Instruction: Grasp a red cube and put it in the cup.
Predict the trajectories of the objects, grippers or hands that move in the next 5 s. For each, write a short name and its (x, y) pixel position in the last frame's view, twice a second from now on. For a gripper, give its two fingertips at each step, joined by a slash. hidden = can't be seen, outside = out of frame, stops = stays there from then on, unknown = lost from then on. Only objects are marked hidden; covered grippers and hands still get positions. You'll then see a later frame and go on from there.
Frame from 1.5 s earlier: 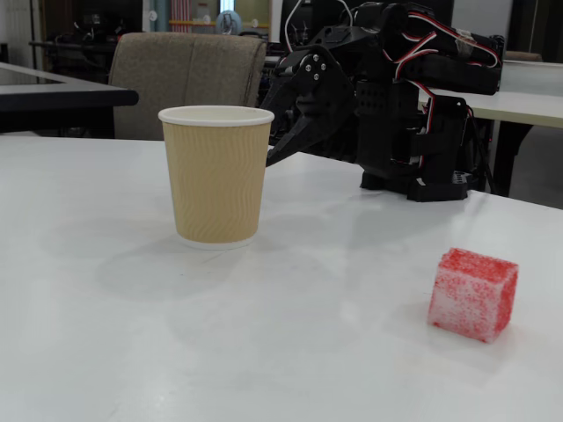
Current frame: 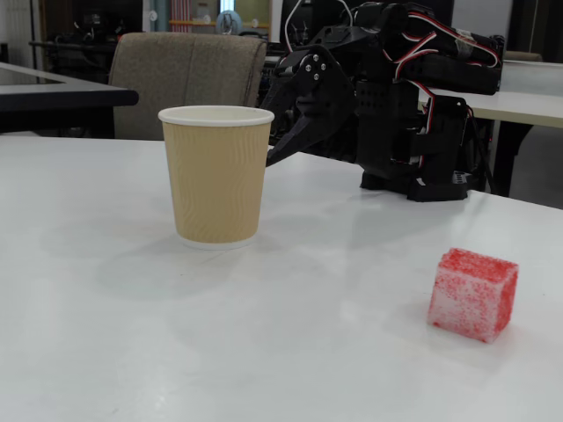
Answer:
black robot gripper: (250, 149)/(263, 165) (256, 159)/(265, 169) (263, 168)/(267, 172) (289, 171)/(294, 173) (315, 168)/(325, 165) (313, 187)/(335, 186) (304, 218)/(348, 222) (328, 239)/(390, 244) (371, 246)/(449, 248) (382, 259)/(477, 258) (381, 273)/(492, 269)

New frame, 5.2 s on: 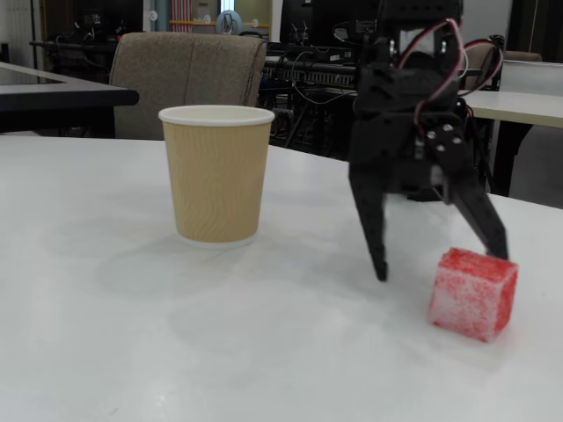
red cube: (473, 295) (467, 300) (461, 305) (423, 304) (399, 278) (379, 203) (347, 137) (315, 90) (282, 44) (254, 51) (245, 48)
black robot gripper: (383, 279)/(501, 273) (381, 301)/(507, 298) (380, 324)/(513, 323) (370, 333)/(467, 337) (364, 306)/(433, 312) (346, 230)/(413, 235) (315, 160)/(376, 164) (284, 106)/(335, 112) (253, 53)/(293, 61) (223, 61)/(256, 69) (213, 57)/(243, 66)

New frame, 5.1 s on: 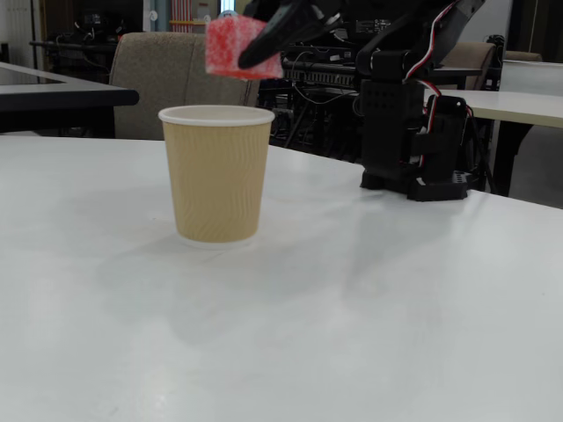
black robot gripper: (212, 56)/(241, 65) (210, 55)/(252, 40) (216, 68)/(238, 55) (247, 92)/(256, 88) (278, 118)/(288, 125) (287, 139)/(302, 150) (292, 163)/(304, 173) (299, 188)/(306, 195) (301, 189)/(308, 195) (288, 181)/(295, 188) (271, 169)/(278, 178)

